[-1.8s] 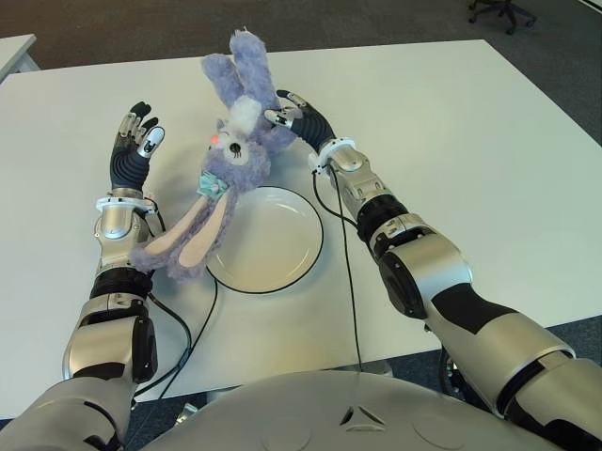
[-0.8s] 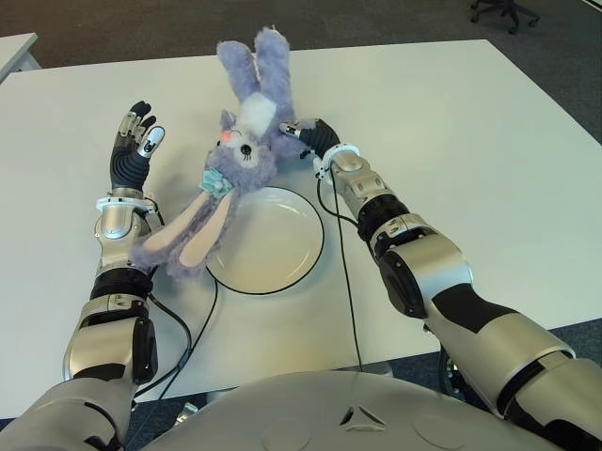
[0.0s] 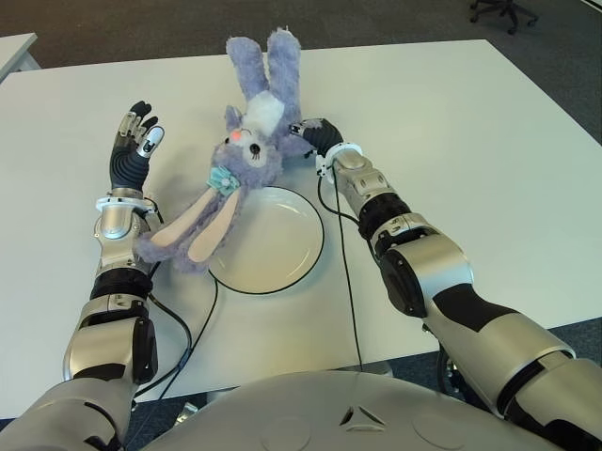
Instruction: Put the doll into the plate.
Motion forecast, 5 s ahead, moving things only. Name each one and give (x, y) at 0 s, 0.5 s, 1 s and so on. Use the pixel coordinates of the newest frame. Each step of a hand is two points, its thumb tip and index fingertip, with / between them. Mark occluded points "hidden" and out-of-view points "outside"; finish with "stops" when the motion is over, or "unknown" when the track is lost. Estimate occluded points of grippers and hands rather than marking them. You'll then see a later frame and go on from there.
purple plush rabbit doll: (244, 154) (246, 152) (249, 151) (251, 148) (254, 143) (256, 140) (259, 137) (261, 134) (262, 131) (261, 122) (261, 112)
right robot hand: (291, 129)/(295, 127) (293, 127)/(298, 125) (296, 125)/(300, 123) (298, 122)/(303, 120) (301, 115)/(306, 114) (303, 106)/(308, 107) (305, 98)/(310, 99) (307, 89)/(312, 92) (309, 80)/(313, 85) (307, 64)/(312, 68) (305, 48)/(310, 52)

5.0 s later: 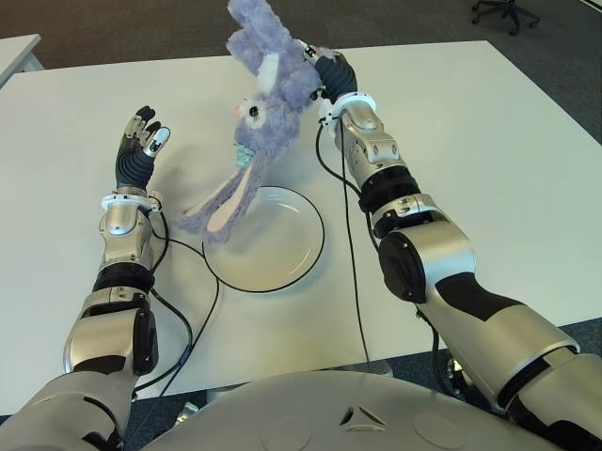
purple plush rabbit doll: (261, 112) (260, 105) (258, 101) (257, 96) (259, 85) (272, 76) (282, 68) (286, 66) (288, 67) (288, 70) (286, 82)
right robot hand: (305, 48)/(310, 52) (305, 39)/(309, 41) (303, 33)/(309, 36) (300, 26)/(306, 29) (299, 9)/(305, 10) (305, 0)/(312, 0) (318, 0)/(325, 0) (329, 0)/(335, 0) (336, 0)/(341, 0) stops

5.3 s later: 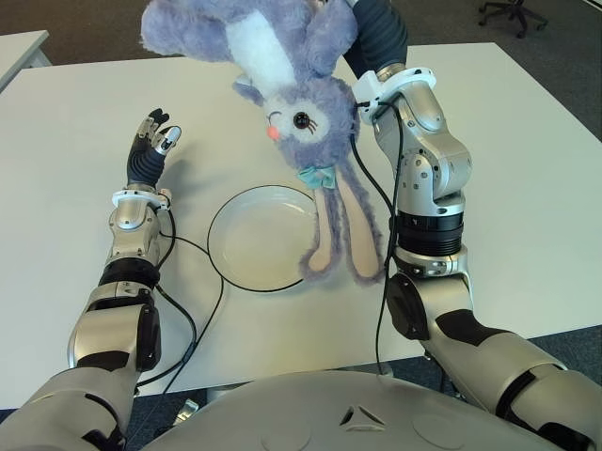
purple plush rabbit doll: (286, 92) (281, 113) (279, 132) (277, 149) (275, 167) (275, 176) (275, 187) (276, 192) (278, 202) (278, 208) (274, 210)
right robot hand: (337, 0)/(339, 0) (325, 1)/(325, 8) (312, 26)/(314, 37) (306, 49)/(309, 60) (301, 76)/(305, 86) (301, 86)/(304, 96) (300, 99)/(304, 107) (300, 105)/(305, 111) (301, 118)/(306, 121) (299, 130)/(305, 130) (295, 136)/(303, 134)

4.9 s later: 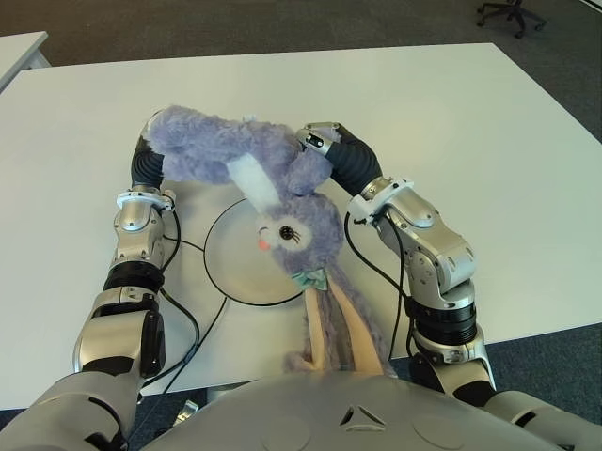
purple plush rabbit doll: (276, 210) (270, 212) (265, 213) (265, 213) (265, 213) (264, 212) (266, 209) (264, 210) (260, 212) stops
right robot hand: (297, 134)/(304, 133) (288, 143)/(298, 135) (285, 154)/(281, 106) (285, 163)/(281, 107) (281, 167)/(282, 109) (279, 165)/(281, 108) (294, 140)/(298, 92) (332, 95)/(337, 64) (363, 67)/(372, 40) (363, 63)/(372, 38) (363, 61)/(373, 37)

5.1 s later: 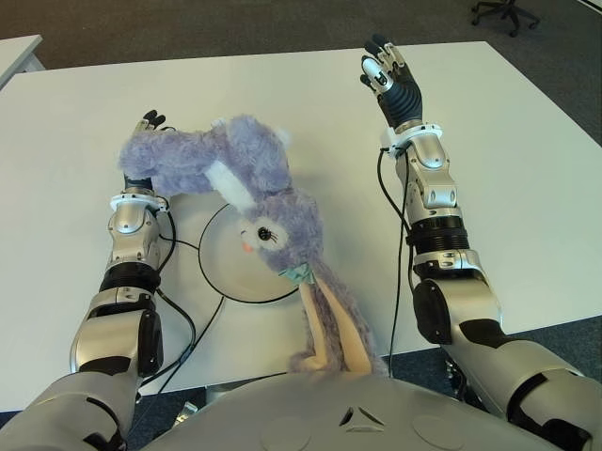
right robot hand: (363, 61)/(373, 37) (363, 68)/(373, 44) (358, 86)/(368, 64) (355, 101)/(364, 82) (352, 109)/(361, 90) (350, 116)/(359, 98) (347, 121)/(356, 104) (344, 121)/(354, 104) stops

